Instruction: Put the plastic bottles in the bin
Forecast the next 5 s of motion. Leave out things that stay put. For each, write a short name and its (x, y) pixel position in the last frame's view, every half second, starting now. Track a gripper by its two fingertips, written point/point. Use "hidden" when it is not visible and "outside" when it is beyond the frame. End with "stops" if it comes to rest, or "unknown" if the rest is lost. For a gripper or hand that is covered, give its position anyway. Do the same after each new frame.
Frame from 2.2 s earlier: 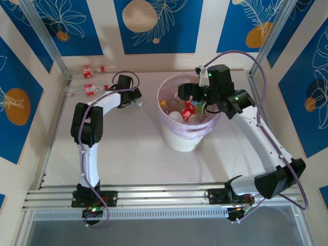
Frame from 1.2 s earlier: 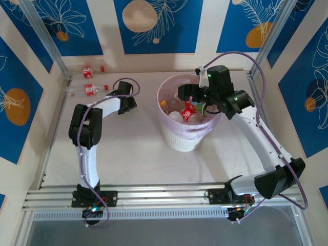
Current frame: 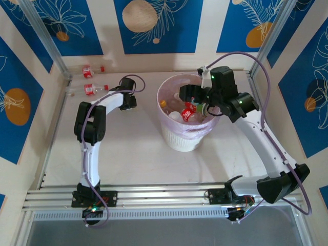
clear bottle with green label: (125, 98) (121, 97) (124, 96) (127, 94) (129, 92) (156, 63) (177, 73) (183, 98) (182, 97) (177, 98) (178, 106)
robot's left gripper: (126, 106)/(132, 105) (125, 107)/(131, 106) (130, 106)/(135, 107) (131, 101)/(136, 103) (128, 100)/(141, 105) (132, 108)/(143, 114) (123, 109)/(138, 107) (119, 114)/(133, 108) (118, 114)/(133, 109) (119, 117)/(133, 110) (113, 119)/(127, 111)
robot's right gripper: (182, 91)/(197, 91) (173, 90)/(188, 88) (136, 78)/(152, 74) (124, 82)/(139, 79) (125, 80)/(134, 79) (147, 51)/(157, 50) (187, 66)/(197, 66) (184, 86)/(193, 87) (180, 88)/(193, 91) (184, 80)/(194, 80) (175, 93)/(182, 93)

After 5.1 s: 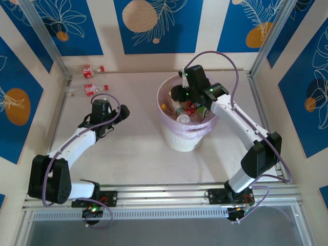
clear cola bottle with red cap: (87, 90) (87, 90) (87, 90) (87, 90) (90, 92) (93, 94) (100, 96) (119, 102) (126, 99) stops
robot's left gripper: (112, 119)/(125, 111) (100, 109)/(113, 98) (93, 99)/(99, 85) (86, 91)/(90, 77) (89, 101)/(91, 89) (89, 103)/(91, 94) (100, 101)/(107, 94) (119, 108)/(126, 105) (127, 104)/(133, 105) (130, 103)/(135, 106) (129, 103)/(136, 107)
robot's right gripper: (175, 94)/(182, 93) (173, 85)/(187, 84) (181, 90)/(196, 90) (185, 95)/(200, 95) (186, 95)/(200, 95) (187, 96)/(202, 95) (191, 96)/(206, 97) (168, 88)/(182, 86) (130, 87)/(145, 83) (123, 84)/(138, 82) (124, 83)/(133, 82)

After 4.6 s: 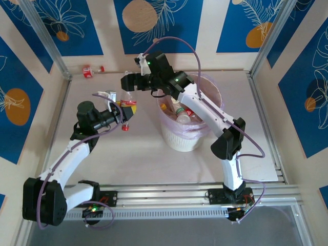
clear cola bottle with red cap: (128, 100) (129, 98) (146, 75) (176, 67) (189, 72) (189, 75) (192, 76) (188, 81) (184, 84) (183, 84) (182, 83)
robot's left gripper: (130, 104)/(135, 106) (128, 102)/(137, 108) (124, 102)/(134, 109) (124, 103)/(135, 107) (113, 111)/(125, 102) (114, 112)/(125, 101) (114, 113)/(123, 101) (114, 113)/(123, 101) stops
robot's right gripper: (123, 84)/(137, 82) (125, 82)/(133, 81) (137, 63)/(145, 63) (191, 43)/(200, 43) (183, 64)/(192, 60) (185, 65)/(193, 61) (187, 65)/(196, 58) (179, 79)/(185, 71) (175, 82)/(184, 70) (177, 72)/(185, 63) (178, 78)/(186, 69)

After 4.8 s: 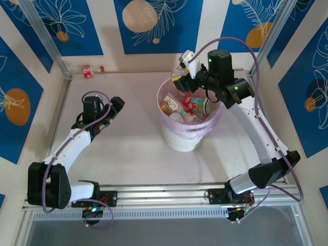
clear cola bottle with red cap: (182, 84) (181, 83) (179, 82) (178, 83) (177, 85) (176, 86) (176, 85) (175, 83) (175, 83) (175, 82) (178, 81)
robot's right gripper: (175, 79)/(183, 70) (177, 84)/(184, 73) (174, 88)/(187, 70) (167, 66)/(178, 63) (159, 70)/(168, 67) (162, 83)/(169, 77) (172, 93)/(181, 80) (169, 88)/(175, 78) (169, 85)/(174, 74) (177, 88)/(181, 75) (176, 91)/(186, 71)

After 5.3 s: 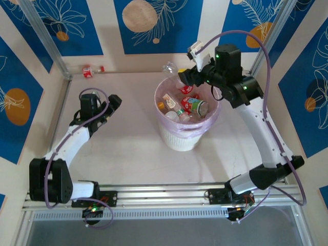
clear cola bottle with red cap: (86, 71) (86, 71) (86, 71) (86, 71) (84, 71) (84, 81) (94, 88) (105, 78) (138, 77) (171, 90) (184, 99)
robot's left gripper: (108, 113)/(118, 101) (97, 88)/(103, 74) (89, 83)/(91, 69) (85, 78)/(84, 66) (83, 77)/(82, 70) (81, 82)/(81, 77) (97, 98)/(97, 93) (103, 84)/(105, 78) (129, 77)/(132, 73) (176, 97)/(180, 94) (177, 100)/(185, 94)
robot's right gripper: (181, 71)/(193, 60) (185, 80)/(198, 75) (190, 84)/(202, 80) (186, 83)/(199, 80) (178, 84)/(191, 79) (177, 86)/(190, 80) (181, 87)/(195, 82) (189, 87)/(203, 82) (199, 84)/(214, 81) (200, 85)/(214, 82) (191, 90)/(205, 86)

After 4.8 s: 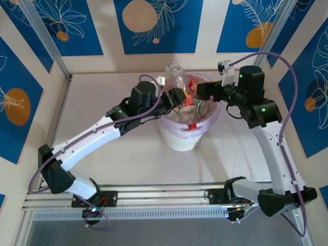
clear cola bottle with red cap: (183, 80) (185, 79) (186, 78) (186, 78) (187, 78) (192, 78) (194, 76) (189, 75) stops
robot's left gripper: (179, 101)/(185, 95) (169, 98)/(179, 91) (150, 86)/(161, 79) (123, 88)/(133, 81) (130, 100)/(141, 94) (137, 102)/(148, 95) (139, 101)/(149, 94) (137, 100)/(148, 93) (108, 101)/(123, 93) (92, 122)/(111, 118) (93, 114)/(112, 112)
robot's right gripper: (198, 86)/(211, 83) (184, 92)/(195, 87) (178, 97)/(185, 93) (179, 99)/(186, 96) (178, 105)/(191, 97) (192, 110)/(201, 105) (185, 108)/(193, 102) (192, 83)/(203, 75) (215, 90)/(229, 89) (222, 119)/(239, 126) (217, 119)/(233, 124)

